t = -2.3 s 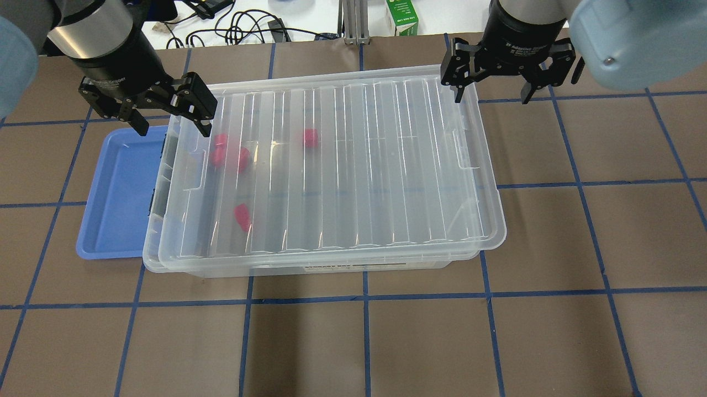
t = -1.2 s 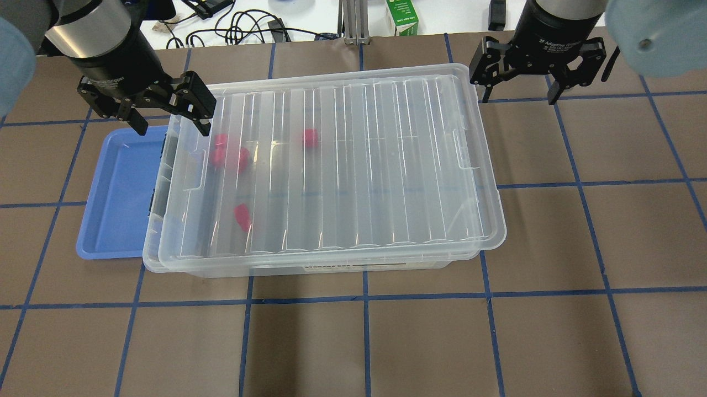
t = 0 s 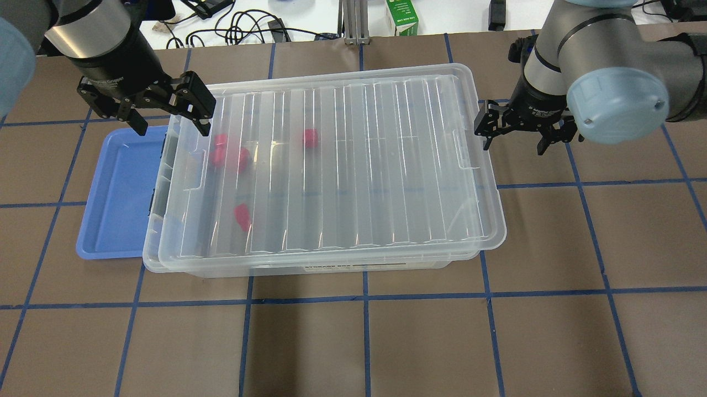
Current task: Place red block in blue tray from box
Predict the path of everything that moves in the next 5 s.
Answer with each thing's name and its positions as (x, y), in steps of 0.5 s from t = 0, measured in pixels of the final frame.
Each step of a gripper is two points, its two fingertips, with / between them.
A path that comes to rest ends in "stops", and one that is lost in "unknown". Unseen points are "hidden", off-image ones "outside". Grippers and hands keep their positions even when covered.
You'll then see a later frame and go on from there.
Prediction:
clear plastic lid: (329, 164) (329, 164) (335, 164) (356, 162) (383, 161) (412, 159) (430, 158) stops
robot's left gripper: (149, 132)/(206, 132) (150, 132)/(207, 132) (150, 132)/(207, 132) (151, 132)/(208, 132) (152, 132)/(209, 132) (154, 133)/(211, 133) (165, 146)/(219, 145) (179, 160)/(228, 160) (196, 182)/(241, 179) (202, 197)/(245, 190) (213, 211)/(254, 200)
robot's right gripper: (483, 149)/(533, 154) (475, 154)/(523, 158) (479, 154)/(527, 156) (504, 154)/(554, 151) (541, 150)/(592, 146) (573, 149)/(626, 145) (579, 149)/(632, 145) (580, 147)/(634, 143) (565, 128)/(619, 126) (494, 100)/(554, 97) (468, 105)/(528, 102)

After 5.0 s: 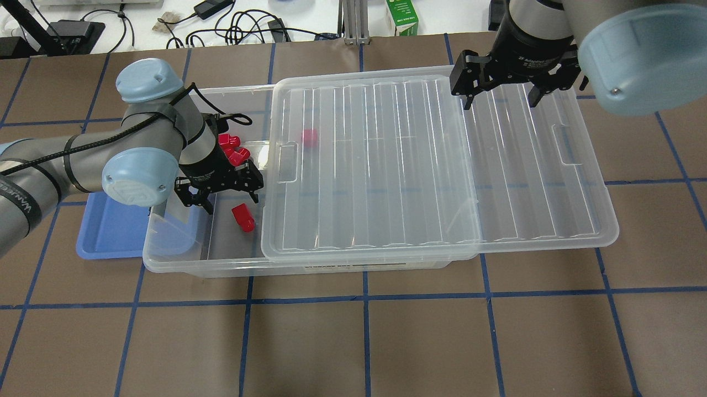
red block: (243, 217) (243, 217) (243, 217) (243, 217) (243, 217) (229, 198) (176, 191) (123, 184) (107, 188) (124, 199) (134, 202)
robot's left gripper: (213, 211)/(254, 201) (219, 223)/(259, 209) (225, 230)/(262, 214) (230, 235)/(263, 219) (239, 225)/(253, 219) (225, 198)/(240, 191) (175, 170)/(192, 164) (97, 177)/(113, 174) (102, 198)/(116, 196) (114, 205)/(128, 203) (92, 181)/(130, 177)
robot's right gripper: (468, 105)/(528, 103) (468, 106)/(528, 104) (468, 106)/(529, 103) (469, 105)/(530, 102) (470, 105)/(531, 101) (470, 104)/(531, 101) (477, 101)/(538, 98) (546, 90)/(609, 88) (609, 124)/(668, 122) (610, 159)/(662, 156) (601, 166)/(651, 165)

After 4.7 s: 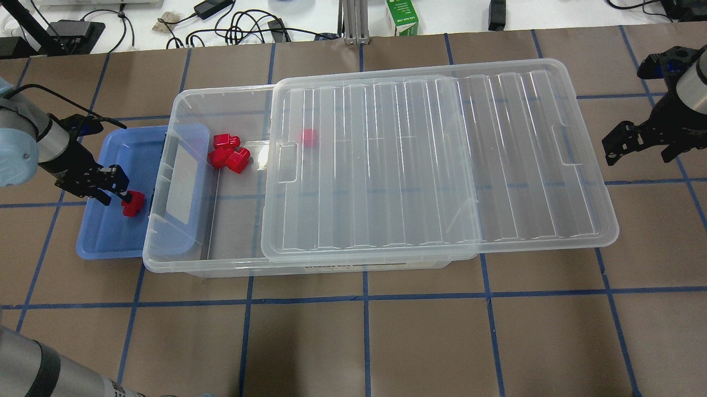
clear plastic lid: (431, 158) (429, 158) (418, 158) (375, 161) (328, 165) (321, 166) stops
robot's left gripper: (105, 197)/(130, 194) (75, 165)/(117, 162) (79, 139)/(129, 140) (109, 134)/(165, 137) (158, 136)/(214, 138) (155, 114)/(212, 116) (147, 111)/(205, 113) stops
robot's right gripper: (607, 163)/(658, 160) (592, 166)/(641, 166) (571, 164)/(617, 164) (535, 163)/(582, 163) (491, 165)/(539, 166) (484, 157)/(532, 157) (487, 120)/(543, 122) (437, 120)/(499, 122) stops

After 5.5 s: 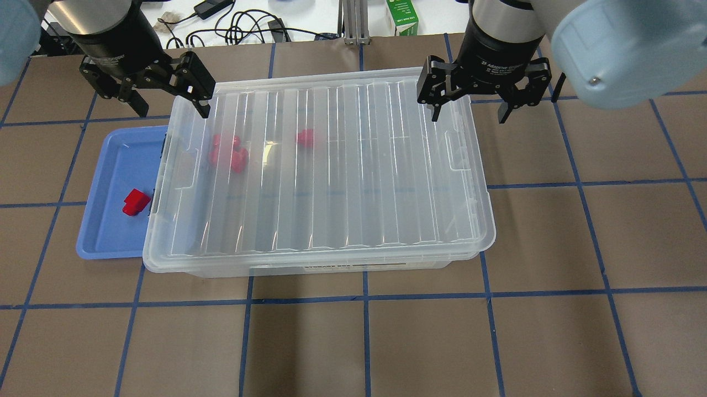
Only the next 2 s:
robot's left gripper: (150, 114)/(206, 115) (152, 114)/(208, 114) (153, 115)/(209, 115) (150, 118)/(205, 118) (140, 128)/(193, 127)

